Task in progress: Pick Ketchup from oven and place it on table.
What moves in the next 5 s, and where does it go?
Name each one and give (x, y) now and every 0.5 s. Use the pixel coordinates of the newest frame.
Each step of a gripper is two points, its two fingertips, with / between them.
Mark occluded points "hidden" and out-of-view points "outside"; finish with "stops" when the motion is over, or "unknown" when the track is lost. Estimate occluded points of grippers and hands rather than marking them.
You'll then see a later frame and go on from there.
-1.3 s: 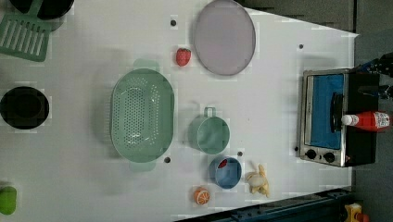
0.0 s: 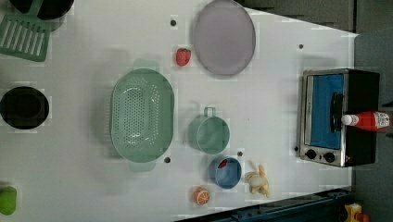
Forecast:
red ketchup bottle: (370, 121) (370, 121) (370, 121) (370, 121) (374, 119) (384, 114) (350, 107) (290, 106) (260, 117) (246, 113) (245, 109)
black robot gripper: outside outside outside (385, 106)/(384, 132) (379, 107)/(376, 131) outside outside (286, 90)/(302, 108) (258, 102)/(271, 120) (254, 92)/(265, 112) (307, 63)/(316, 88)

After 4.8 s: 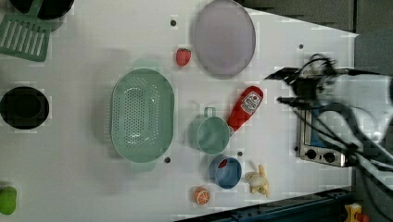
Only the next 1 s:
black robot gripper: (265, 78)/(277, 99) (367, 43)/(372, 72) (360, 86)/(374, 84)

